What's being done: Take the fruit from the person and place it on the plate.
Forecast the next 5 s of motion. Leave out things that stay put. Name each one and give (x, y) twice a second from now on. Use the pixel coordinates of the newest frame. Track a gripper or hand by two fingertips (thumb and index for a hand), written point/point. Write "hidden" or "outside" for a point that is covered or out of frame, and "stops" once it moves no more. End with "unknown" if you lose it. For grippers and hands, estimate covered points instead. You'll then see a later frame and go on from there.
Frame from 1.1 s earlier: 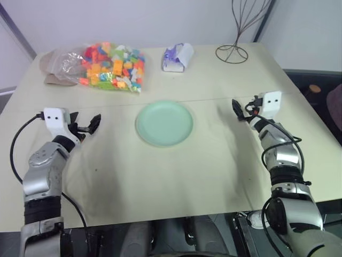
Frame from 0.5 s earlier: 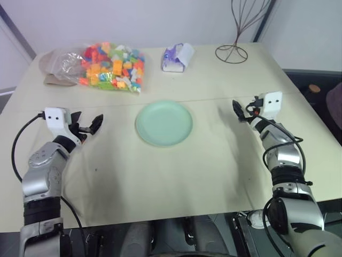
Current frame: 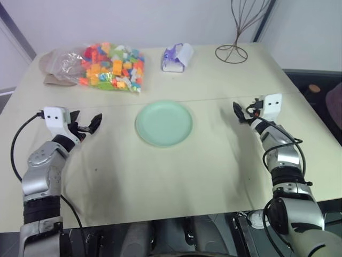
yellow-green mango: hidden hidden (282, 51) (180, 39) (168, 41) (167, 46) (176, 46) (184, 47) (178, 72) (161, 123) (152, 120)
left gripper: (102, 113)/(80, 110) (102, 112)/(80, 109) (102, 111)/(80, 108) (100, 113)/(78, 108) (105, 109)/(86, 102) (113, 103)/(97, 94) (113, 106)/(96, 97) (112, 109)/(95, 100) (113, 114)/(96, 104) (116, 123)/(99, 112) (119, 128)/(102, 117)
right gripper: (234, 102)/(256, 99) (233, 102)/(256, 99) (233, 102)/(255, 99) (233, 102)/(255, 99) (233, 102)/(255, 99) (227, 101)/(246, 96) (203, 85)/(221, 79) (180, 70)/(197, 62) (168, 86)/(179, 77) (160, 134)/(167, 121) (158, 126)/(167, 111)
human hand: outside outside (289, 47)/(265, 51) (189, 33)/(168, 29) (177, 38)/(156, 27) (176, 42)/(155, 31) (180, 43)/(163, 32) (185, 44)/(172, 33) (201, 41)/(191, 35) (234, 40)/(223, 41) outside

